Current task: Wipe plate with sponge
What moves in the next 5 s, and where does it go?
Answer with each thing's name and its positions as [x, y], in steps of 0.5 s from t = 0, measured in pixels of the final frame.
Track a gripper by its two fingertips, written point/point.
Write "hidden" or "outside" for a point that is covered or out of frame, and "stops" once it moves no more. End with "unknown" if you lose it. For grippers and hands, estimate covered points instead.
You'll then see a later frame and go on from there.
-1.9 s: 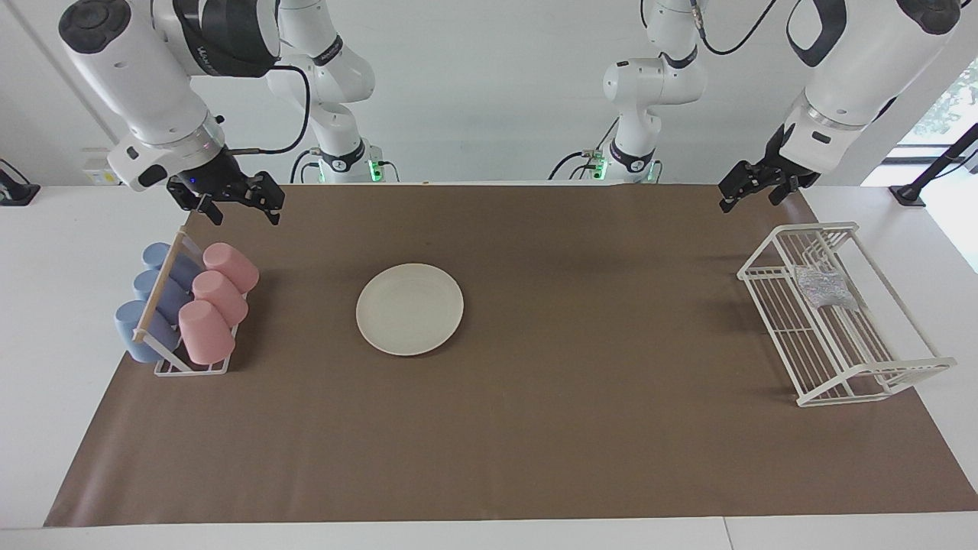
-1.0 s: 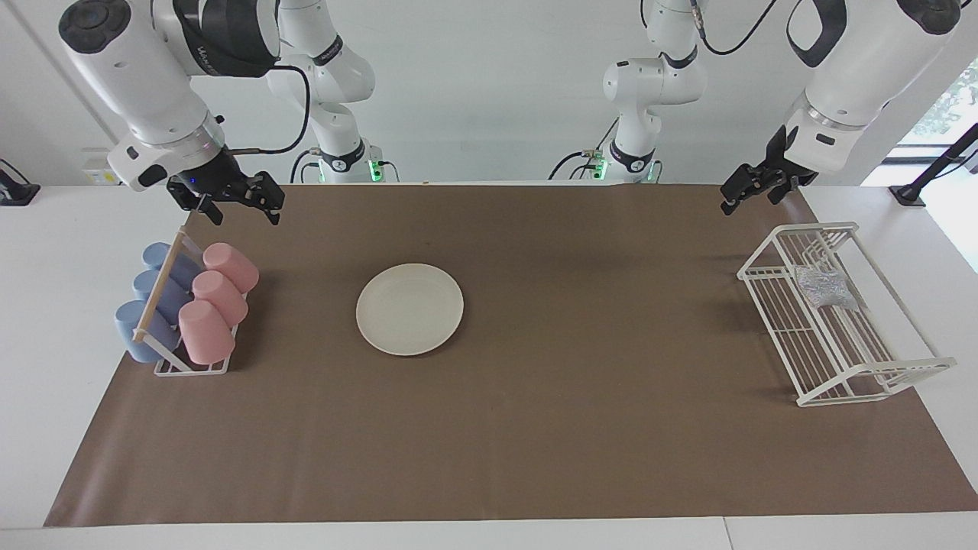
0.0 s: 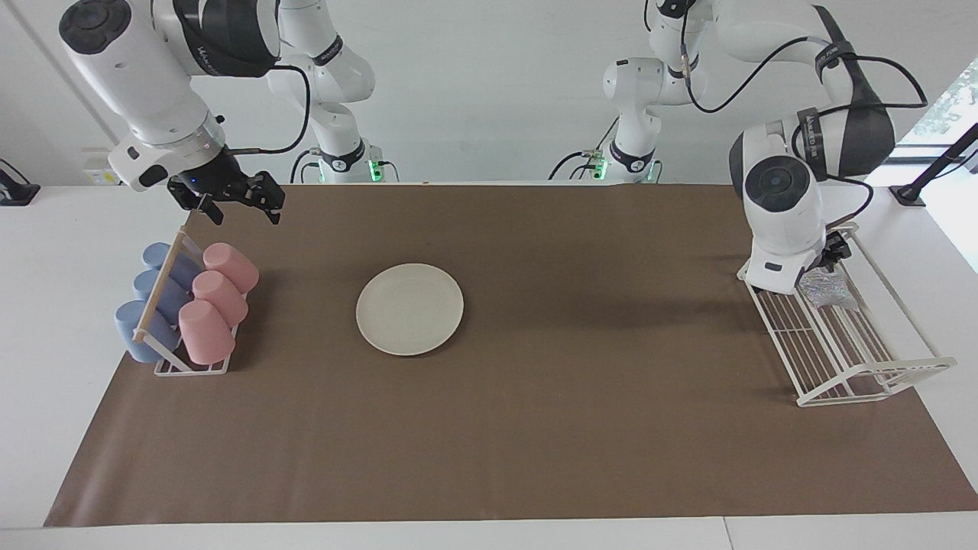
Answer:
silver mesh sponge: [824, 287] [824, 287] [824, 287] [824, 287] [826, 289] [839, 280] [753, 274] [706, 259] [647, 259] [598, 248] [561, 240]
robot's left gripper: [776, 288]/[827, 267] [781, 300]/[832, 283] [784, 298]/[825, 283] [798, 293]/[820, 285] [810, 289]/[813, 288] [833, 274]/[837, 273] [750, 262]/[753, 261] [709, 250]/[711, 250] [656, 250]/[657, 250] [613, 238]/[613, 239] [575, 229]/[575, 231]
robot's right gripper: [223, 221]/[275, 221] [243, 214]/[291, 223] [288, 212]/[324, 234] [320, 214]/[345, 242] [360, 209]/[377, 242] [418, 205]/[431, 242] [468, 213]/[480, 253] [503, 216]/[515, 256] [516, 217]/[529, 256] [520, 216]/[535, 254] [523, 219]/[537, 257]

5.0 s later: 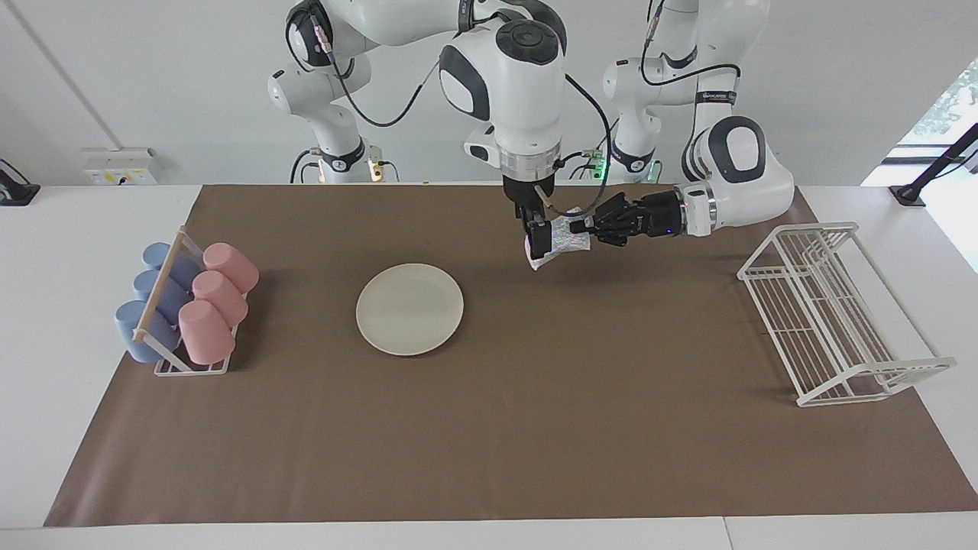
silver mesh sponge: [558, 240] [553, 236] [547, 234] [547, 234] [547, 234] [543, 232] [502, 248] [444, 271] [405, 289] [378, 295] [386, 303]
robot's left gripper: [574, 229]/[574, 231] [566, 223]/[566, 224] [567, 222]/[566, 224] [567, 223]/[567, 224] [566, 222]/[566, 224] [563, 220]/[563, 222] [573, 207]/[570, 235] [579, 208]/[581, 237] [612, 199]/[631, 224] [634, 201]/[672, 215] [669, 187]/[716, 194]
robot's right gripper: [523, 219]/[537, 257] [527, 229]/[542, 266] [533, 219]/[549, 255] [537, 213]/[553, 249] [536, 222]/[546, 246] [538, 233]/[541, 239] [501, 249]/[503, 254] [435, 276]/[439, 280] [400, 299]/[404, 301] [377, 300]/[381, 302] [387, 312]/[390, 315]

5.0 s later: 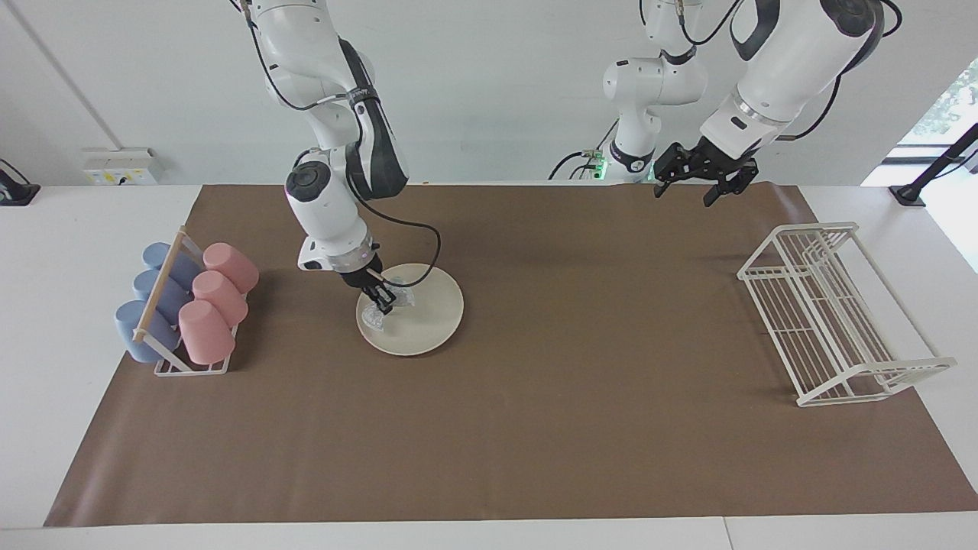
silver mesh sponge: [387, 304] [396, 310] [408, 315] [441, 307] [419, 317] [393, 319] [400, 316] [440, 304] [429, 308] [388, 318] [388, 313]
robot's left gripper: [672, 185]/[720, 192] [698, 182]/[749, 184] [713, 184]/[763, 183] [722, 185]/[772, 183] [726, 185]/[776, 183] [757, 154]/[806, 150] [749, 132]/[798, 128] stops
robot's right gripper: [388, 312]/[391, 315] [394, 319]/[395, 323] [425, 315]/[426, 318] [441, 312]/[442, 316] [417, 319]/[417, 323] [385, 322]/[386, 326] [401, 319]/[401, 323] [441, 308]/[441, 312] [427, 314]/[427, 318] [387, 318]/[387, 322] [391, 313]/[391, 317]

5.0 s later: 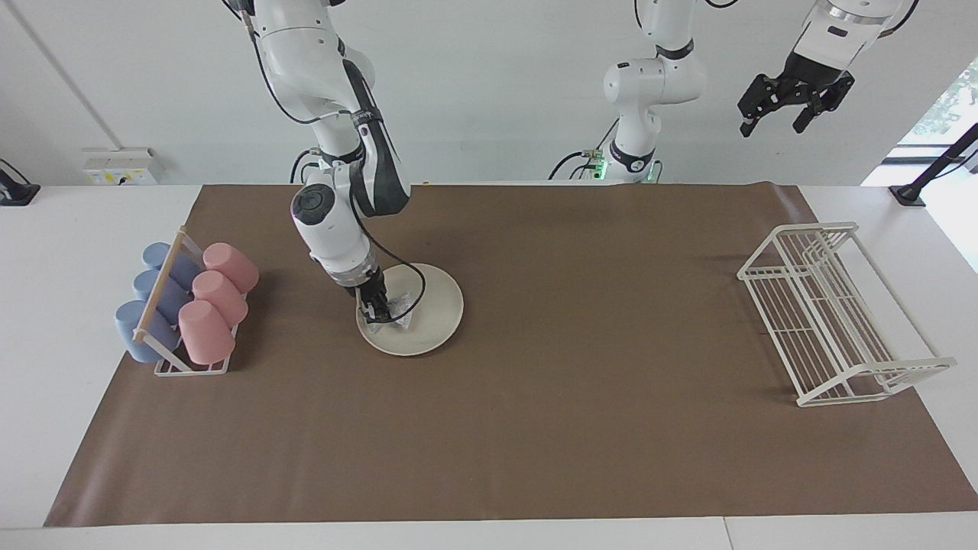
silver mesh sponge: [387, 313] [414, 300] [475, 260] [509, 235] [521, 217] stops
robot's left gripper: [748, 132]/[797, 128] [748, 132]/[797, 128] [746, 131]/[795, 127] [733, 116]/[783, 113] [712, 124]/[755, 128] [658, 172]/[679, 186] [613, 197]/[622, 220] [549, 191]/[552, 216] [539, 188]/[544, 213] [546, 191]/[551, 212] [545, 196]/[549, 210]
robot's right gripper: [390, 313]/[390, 318] [432, 293]/[433, 298] [472, 264]/[473, 269] [506, 238]/[506, 243] [518, 218]/[519, 223] stops

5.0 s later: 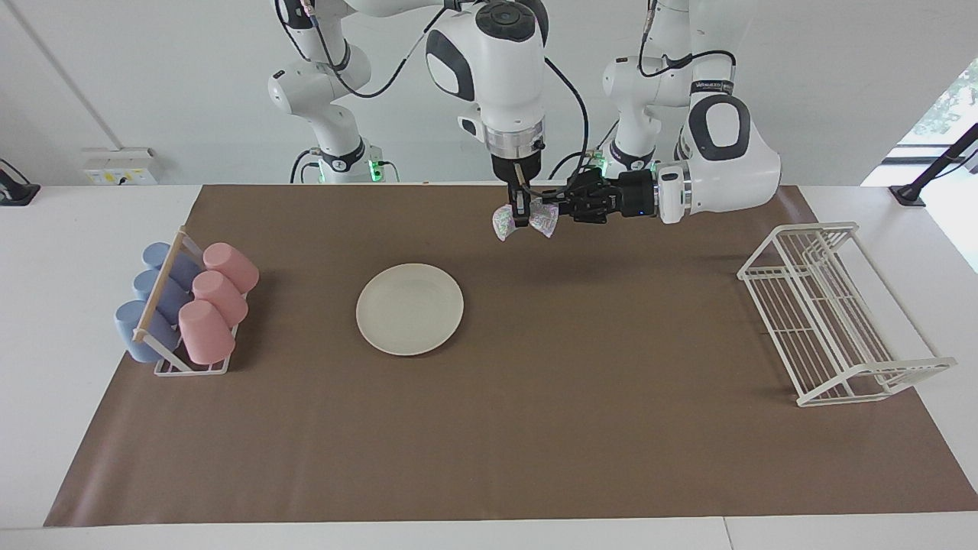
silver mesh sponge: [526, 218] [526, 218] [525, 218] [525, 219] [537, 224] [570, 234] [609, 245] [681, 247] [765, 241] [831, 254] [859, 282]
robot's left gripper: [545, 196]/[549, 210] [545, 202]/[545, 204] [545, 202]/[545, 204] [545, 202]/[546, 204] [554, 207]/[554, 209] [581, 215]/[582, 216] [615, 224]/[617, 225] [677, 227]/[680, 227] [757, 210]/[761, 209] [816, 232]/[820, 230] [836, 272]/[839, 270]
robot's right gripper: [522, 221]/[522, 225] [522, 221]/[522, 225] [521, 221]/[522, 226] [515, 210]/[517, 240] [470, 222]/[471, 262] [397, 248]/[405, 289] [280, 276]/[307, 308] [201, 266]/[251, 269] [188, 247]/[242, 247] [188, 223]/[242, 223] [192, 207]/[244, 208]

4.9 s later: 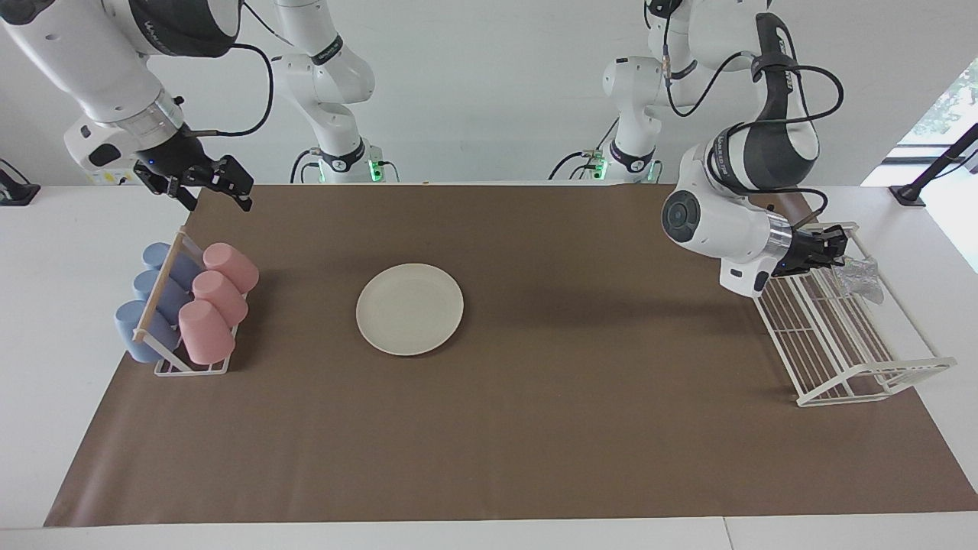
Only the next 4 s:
silver mesh sponge: [860, 278] [851, 299] [842, 308] stops
robot's left gripper: [837, 265]/[840, 263] [822, 290]/[825, 288] [817, 296]/[823, 292] [791, 306]/[834, 280] [774, 306]/[821, 278] [781, 285]/[824, 261] [770, 219]/[812, 205] [739, 200]/[784, 193] [742, 209]/[787, 201]

